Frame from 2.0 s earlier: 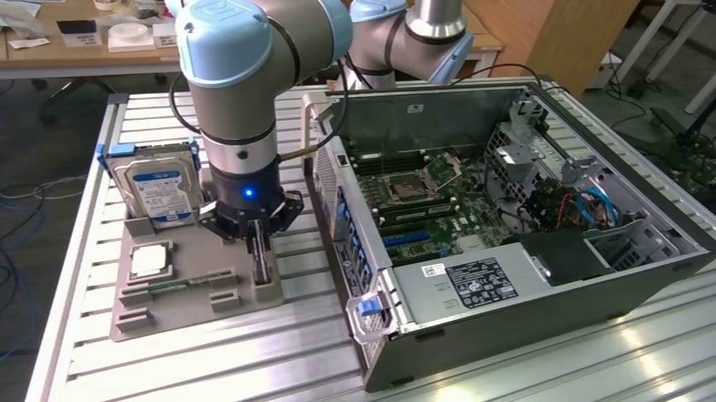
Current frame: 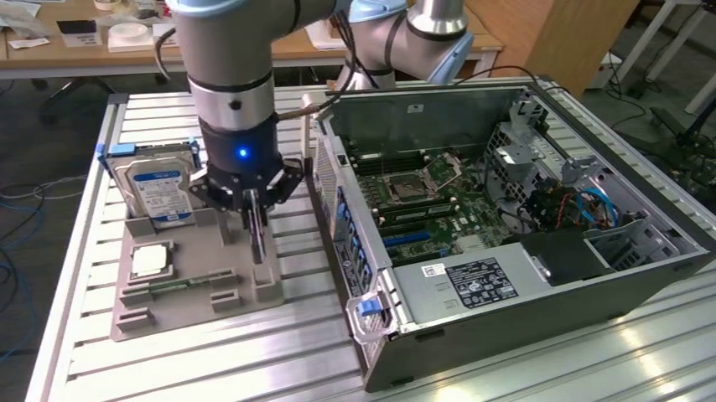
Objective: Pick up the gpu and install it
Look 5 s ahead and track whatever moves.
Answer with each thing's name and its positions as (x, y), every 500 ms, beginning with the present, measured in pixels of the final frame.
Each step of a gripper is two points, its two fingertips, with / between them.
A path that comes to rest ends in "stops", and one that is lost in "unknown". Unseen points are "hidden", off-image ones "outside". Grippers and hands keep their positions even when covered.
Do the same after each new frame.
black graphics card: (254, 223) (252, 213) (251, 202) (250, 192) (248, 180) (246, 165) (244, 150) (243, 135) (245, 125) (255, 123) (264, 120)
gripper: (261, 220)/(247, 223) (260, 209)/(245, 211) (259, 197)/(243, 199) (257, 185)/(241, 187) (256, 182)/(240, 184) (254, 171)/(238, 173) (253, 156)/(236, 158) (251, 141)/(233, 143) (250, 130)/(231, 132) (255, 129)/(237, 131) (271, 128)/(254, 130)

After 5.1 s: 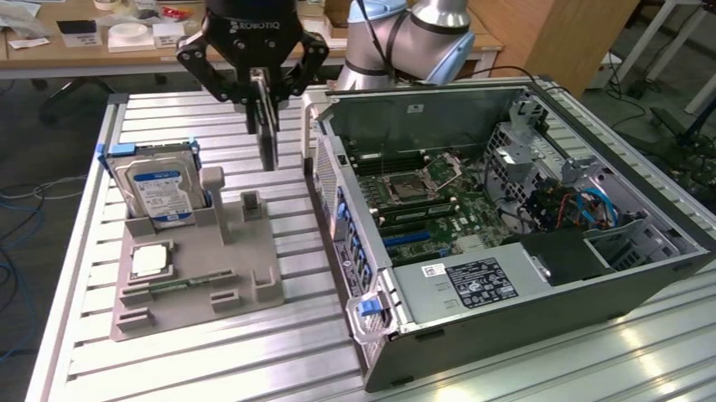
black graphics card: (266, 119) (281, 119) (294, 117) (307, 116) (319, 116) (331, 115) (343, 115) (354, 114) (364, 114) (374, 113) (383, 113)
gripper: (274, 128)/(257, 129) (288, 126)/(271, 128) (299, 125)/(282, 127) (310, 125)/(294, 126) (321, 124)/(305, 125) (332, 123)/(316, 124) (341, 122)/(326, 123) (351, 121)/(336, 122) (361, 120)/(346, 122) (370, 119)/(355, 121) (380, 119)/(365, 120)

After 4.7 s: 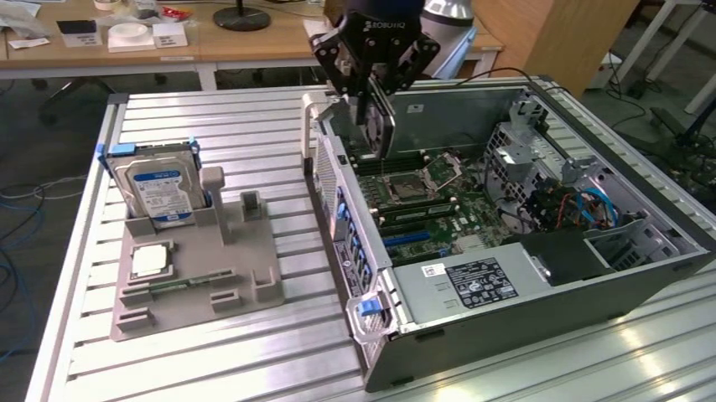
black graphics card: (378, 113) (387, 112) (396, 112) (405, 112) (416, 111) (428, 111) (441, 110) (452, 109) (462, 108) (470, 108) (480, 108)
gripper: (374, 119)/(359, 120) (383, 118)/(369, 120) (392, 118)/(377, 119) (400, 117)/(386, 118) (409, 116)/(395, 117) (419, 115)/(405, 117) (433, 114)/(420, 115) (441, 113)/(428, 115) (450, 113)/(437, 114) (460, 112)/(447, 113) (469, 111)/(457, 112)

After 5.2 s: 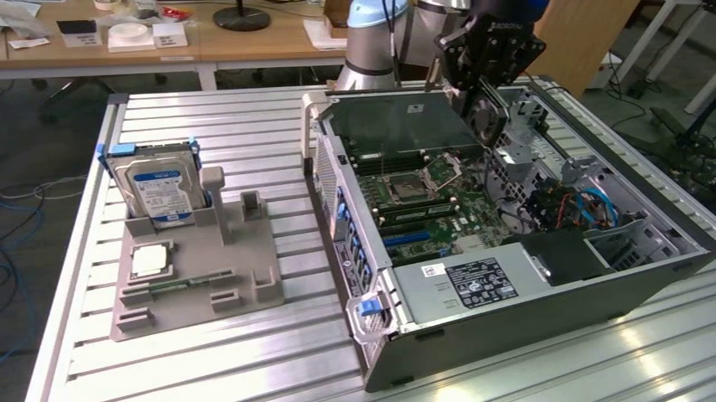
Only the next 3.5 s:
black graphics card: (484, 107) (496, 106) (503, 106) stops
gripper: (474, 111)/(461, 112) (485, 110)/(473, 111) (493, 109)/(481, 110) stops

